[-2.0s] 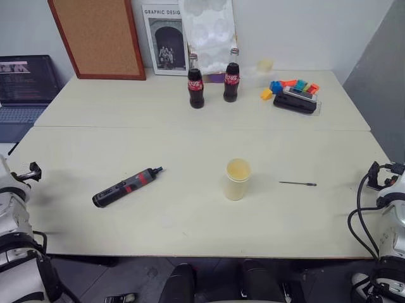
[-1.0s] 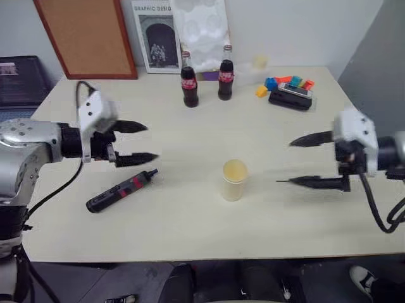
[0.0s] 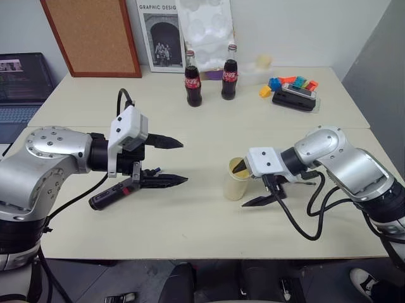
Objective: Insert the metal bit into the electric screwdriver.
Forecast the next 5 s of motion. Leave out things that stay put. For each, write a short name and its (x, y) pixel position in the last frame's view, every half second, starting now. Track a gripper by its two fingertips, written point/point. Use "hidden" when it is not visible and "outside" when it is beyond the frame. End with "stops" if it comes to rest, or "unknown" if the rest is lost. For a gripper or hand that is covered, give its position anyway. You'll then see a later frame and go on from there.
pale yellow cup: (236, 179) (241, 172) (257, 148) (308, 116) (315, 113) (309, 112) (304, 110) (301, 109) (304, 110) stops
left gripper: (184, 146)/(189, 179) (186, 142)/(191, 176) (194, 135)/(199, 169) (228, 110)/(237, 145) (223, 112)/(234, 145) (223, 111)/(234, 144) (223, 111)/(233, 144) (199, 120)/(212, 145) (154, 137)/(165, 159) (135, 153)/(141, 172) (136, 168)/(141, 188)
right gripper: (232, 172)/(241, 206) (240, 170)/(242, 191) (259, 153)/(255, 161) (306, 120)/(307, 125) (313, 116)/(315, 121) (309, 108)/(310, 113) (304, 101)/(305, 105) (275, 115)/(265, 140) (242, 137)/(224, 156) (215, 152)/(193, 173) (213, 174)/(198, 202)

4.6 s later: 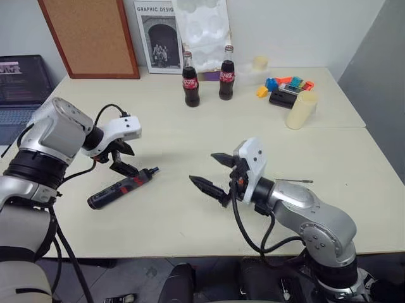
black and red electric screwdriver: (125, 188) (125, 188) (125, 186) (128, 184) (128, 184) (126, 183) (120, 187) (155, 171) (214, 134) (208, 144) (206, 141)
left gripper: (135, 156)/(139, 174) (137, 171)/(141, 191) (144, 172)/(150, 189) (147, 167)/(154, 182) (149, 165)/(156, 181) (148, 164)/(154, 177) (147, 170)/(152, 182) (175, 149)/(181, 159) (220, 110)/(228, 115) (210, 120)/(220, 130) (206, 116)/(216, 123)
right gripper: (210, 155)/(189, 176) (214, 179)/(201, 208) (216, 178)/(203, 207) (215, 180)/(201, 209) (210, 182)/(196, 212) (209, 180)/(194, 211) (212, 178)/(197, 208) (220, 178)/(206, 206) (236, 179)/(223, 205) (240, 173)/(227, 198) (251, 167)/(235, 190)

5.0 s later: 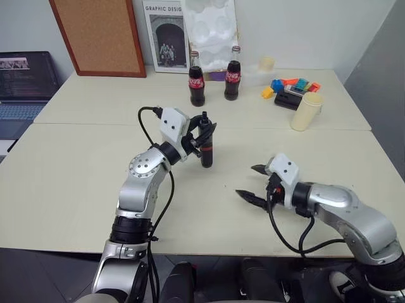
black and red electric screwdriver: (206, 141) (208, 141) (219, 152) (217, 155) (218, 155) (219, 156) (218, 156) (218, 156) (218, 157) stops
thin metal bit: (297, 182) (297, 182) (297, 182) (298, 182) (295, 170) (266, 106) (249, 75) (232, 93) (224, 99) (222, 104) (220, 110)
left gripper: (206, 116)/(216, 123) (209, 116)/(220, 123) (219, 127)/(231, 135) (218, 130)/(229, 138) (219, 130)/(230, 138) (219, 131)/(231, 139) (218, 131)/(229, 140) (218, 131)/(229, 140) (218, 132)/(229, 141) (218, 134)/(230, 145) (218, 136)/(229, 146)
right gripper: (251, 167)/(235, 190) (289, 165)/(281, 190) (294, 170)/(296, 195) (295, 174)/(298, 190) (292, 169)/(293, 172) (266, 109)/(265, 111) (246, 78)/(244, 81) (231, 94)/(229, 97) (223, 99)/(221, 102) (220, 105)/(219, 109) (219, 112)/(217, 115)

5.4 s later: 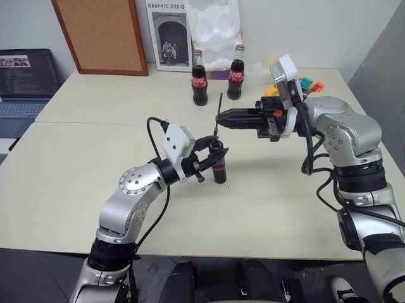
right gripper: (217, 117)/(216, 120) (217, 117)/(215, 120) (216, 116)/(215, 120) (216, 116)/(215, 119) (218, 117)/(216, 121) (215, 119)/(214, 122) (217, 119)/(216, 122) (220, 124)/(218, 127) (218, 128)/(217, 131) stops

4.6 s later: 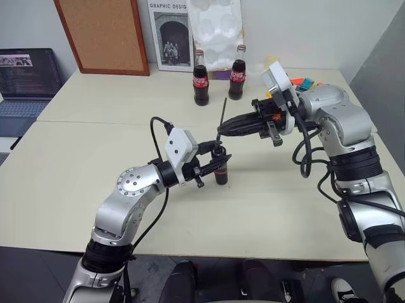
black and red electric screwdriver: (220, 164) (220, 164) (219, 164) (219, 165) (219, 165) (219, 165) (219, 165) (220, 165) (225, 162) (227, 159) (201, 152)
thin metal bit: (222, 120) (218, 120) (218, 122) (219, 125) (219, 128) (215, 128) (215, 128) (216, 131) (231, 126) (236, 117) (206, 109)
left gripper: (221, 142)/(232, 155) (221, 142)/(232, 155) (221, 142)/(231, 155) (221, 142)/(231, 155) (221, 143)/(230, 155) (220, 144)/(230, 157) (221, 144)/(230, 158) (223, 143)/(232, 157) (231, 141)/(239, 154) (234, 135)/(242, 148) (208, 130)/(213, 143)
right gripper: (218, 128)/(218, 131) (216, 128)/(215, 131) (215, 129)/(215, 133) (216, 132)/(215, 135) (215, 133)/(215, 136) (213, 134)/(213, 137) (213, 135)/(213, 139) (216, 136)/(216, 140) (230, 131)/(229, 148) (251, 113)/(237, 140) (257, 127)/(239, 150)

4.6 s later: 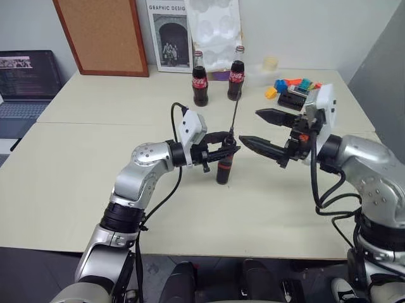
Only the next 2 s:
black and red electric screwdriver: (227, 159) (194, 150) (172, 146) (189, 156) (193, 159)
thin metal bit: (235, 116) (198, 108) (181, 108) (234, 140) (235, 150)
left gripper: (234, 134)/(241, 146) (202, 129)/(206, 142) (184, 128)/(185, 142) (204, 136)/(209, 148) (161, 116)/(172, 138)
right gripper: (255, 112)/(239, 137) (258, 130)/(239, 153) (261, 148)/(241, 169) (265, 157)/(245, 179) (273, 162)/(254, 182)

